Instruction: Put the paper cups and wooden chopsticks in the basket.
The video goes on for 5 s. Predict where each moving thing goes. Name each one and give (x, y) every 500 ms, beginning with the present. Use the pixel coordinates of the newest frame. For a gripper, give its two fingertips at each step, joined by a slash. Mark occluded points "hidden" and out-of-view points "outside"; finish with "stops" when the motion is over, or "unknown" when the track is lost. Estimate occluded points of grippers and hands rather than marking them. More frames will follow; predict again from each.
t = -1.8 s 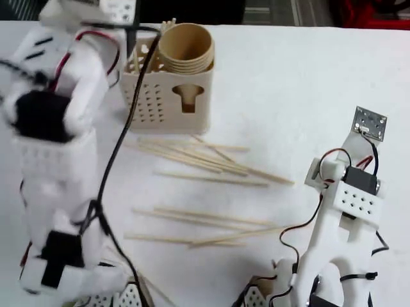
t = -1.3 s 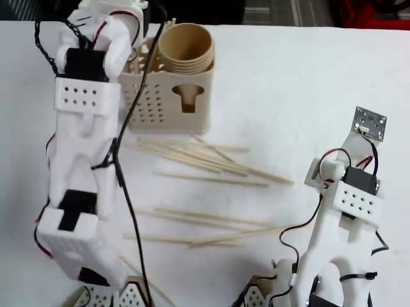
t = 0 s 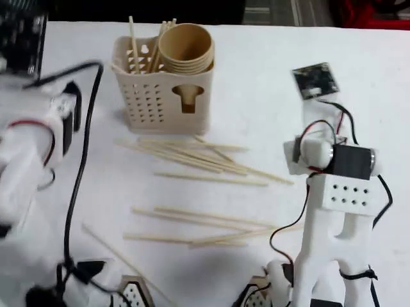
wooden chopstick: (193, 145) (193, 145) (193, 145) (194, 143) (195, 136) stops
wooden chopstick: (168, 156) (168, 156) (168, 156) (168, 156) (168, 158) (165, 165) stops
wooden chopstick: (192, 159) (192, 159) (192, 159) (192, 159) (193, 161) (199, 180) (200, 180) (193, 177) stops
wooden chopstick: (200, 157) (200, 157) (200, 157) (199, 156) (196, 154) (192, 168) (191, 167) (190, 167) (191, 169) (192, 172) (193, 173)
wooden chopstick: (239, 167) (239, 167) (239, 167) (239, 166) (240, 171) (239, 201) (242, 201) (235, 198) (229, 197) (227, 196) (225, 196)
wooden chopstick: (211, 179) (211, 179) (211, 179) (211, 179) (211, 182) (211, 201) stops
left gripper: (54, 86)/(72, 83) (67, 123)/(82, 121) (80, 159)/(92, 159) (90, 189)/(101, 189) (94, 192)/(104, 192) stops
right gripper: (301, 160)/(314, 160) (274, 164)/(288, 159) (247, 168)/(263, 158) (225, 170)/(241, 156) (228, 170)/(239, 160) (239, 201)/(249, 190) (242, 204)/(253, 194) (229, 201)/(240, 189) (223, 195)/(232, 184) (227, 194)/(234, 187) (228, 195)/(239, 185)

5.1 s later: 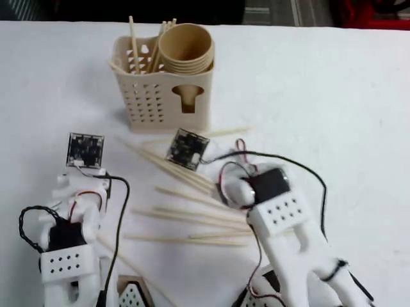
wooden chopstick: (164, 166) (164, 166) (165, 166) (166, 168) (166, 172) (166, 176) (165, 179) stops
wooden chopstick: (191, 175) (191, 175) (191, 175) (191, 175) (190, 166) (186, 124) (182, 82) (167, 61) (150, 45) (135, 75) (133, 83)
wooden chopstick: (193, 173) (193, 173) (193, 173) (194, 174) (195, 177) (196, 180) (197, 183) stops
wooden chopstick: (225, 196) (225, 196) (221, 197) (217, 199) (219, 200) (221, 202) stops
right gripper: (225, 195)/(238, 184) (199, 194)/(214, 177) (201, 197)/(216, 180) (204, 197)/(216, 182) (206, 179)/(212, 174) (198, 141)/(205, 137) (191, 104)/(197, 100) (169, 61)/(177, 58) (143, 18)/(153, 16) (148, 51)/(158, 46) (176, 135)/(189, 126)

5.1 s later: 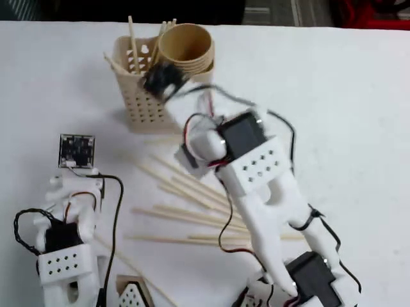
wooden chopstick: (197, 184) (197, 184) (194, 189) (187, 179) (174, 139) (163, 80) (158, 47) (140, 43) (133, 51) (136, 72) (136, 72)
wooden chopstick: (222, 203) (222, 203) (222, 204) (226, 203) (230, 201) stops
wooden chopstick: (211, 208) (211, 208) (209, 204) (204, 192) (192, 155) (175, 97) (163, 60) (144, 56) (136, 64) (135, 75) (135, 75)
right gripper: (183, 153)/(196, 143) (187, 201)/(203, 185) (188, 197)/(199, 186) (191, 188)/(197, 181) (185, 155)/(191, 150) (163, 85)/(173, 81) (140, 23)/(155, 20) (125, 20)/(138, 16) (120, 31)/(131, 24) (136, 45)/(143, 41) (205, 104)/(212, 101)

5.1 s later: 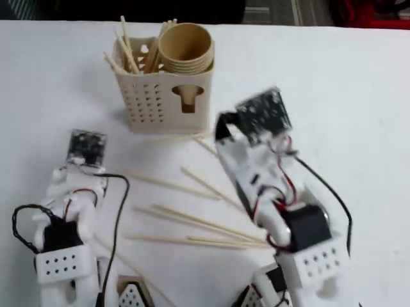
wooden chopstick: (231, 201) (231, 201) (231, 201) (231, 201) (230, 198) (229, 185) stops
wooden chopstick: (209, 224) (209, 224) (209, 224) (209, 224) (210, 221) (213, 207) (213, 207) (213, 207) (212, 207) (214, 210) (215, 212)
wooden chopstick: (192, 223) (192, 223) (192, 223) (192, 223) (191, 222) (190, 213) stops
wooden chopstick: (247, 244) (247, 244) (247, 244) (246, 242) (242, 229) (236, 205) (236, 205) (236, 205) (242, 209) stops
left gripper: (94, 190)/(103, 191) (131, 185)/(141, 192) (170, 212)/(173, 226) (192, 219)/(196, 240) (201, 211)/(206, 227) (201, 210)/(204, 219) (197, 202)/(200, 213) (200, 205)/(204, 216) (206, 205)/(212, 217) (220, 207)/(226, 224) (221, 208)/(227, 226)
right gripper: (219, 116)/(225, 113) (275, 161)/(282, 158) (304, 168)/(311, 165) stops

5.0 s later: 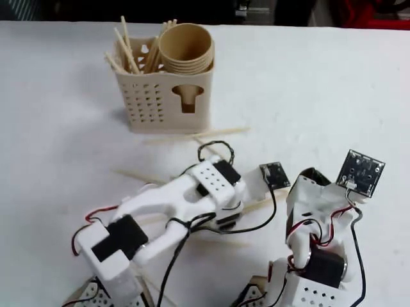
wooden chopstick: (215, 212) (215, 214) (217, 191) (174, 86) (141, 35) (132, 36) (135, 56) (139, 69) stops
wooden chopstick: (241, 210) (240, 210) (240, 180) (187, 68) (144, 19) (132, 26) (137, 50) (147, 64) (152, 65) stops
left gripper: (221, 208)/(227, 226) (221, 212)/(224, 219) (215, 191)/(217, 196) (170, 87)/(176, 93) (136, 23)/(146, 25) (126, 14)/(138, 14) (124, 32)/(143, 32) (147, 78)/(167, 87) (174, 122)/(190, 139) (193, 153)/(202, 177) (207, 173)/(211, 201)

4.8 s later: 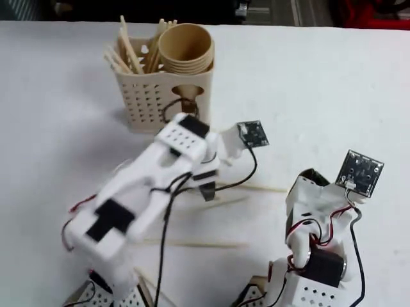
wooden chopstick: (166, 184) (166, 184) (167, 191) (167, 196) stops
wooden chopstick: (229, 185) (229, 185) (225, 178) (243, 161) (227, 91) (142, 13) (143, 35) (143, 57) (144, 67) stops
left gripper: (204, 173)/(209, 200) (208, 171)/(209, 195) (216, 179)/(218, 186) (225, 164)/(227, 171) (202, 106)/(206, 111) (138, 0)/(145, 3) (131, 17)/(144, 19) (124, 33)/(144, 36) (70, 43)/(91, 43) (33, 71)/(53, 68) (28, 104)/(58, 100)
right gripper: (304, 171)/(311, 169) (304, 171)/(311, 169) (304, 171)/(311, 169) (304, 171)/(311, 169) (304, 171)/(311, 169) (304, 171)/(311, 169) (303, 172)/(311, 170) (303, 173)/(310, 170) (282, 168)/(289, 165) (239, 195)/(246, 185) (204, 235)/(217, 191)

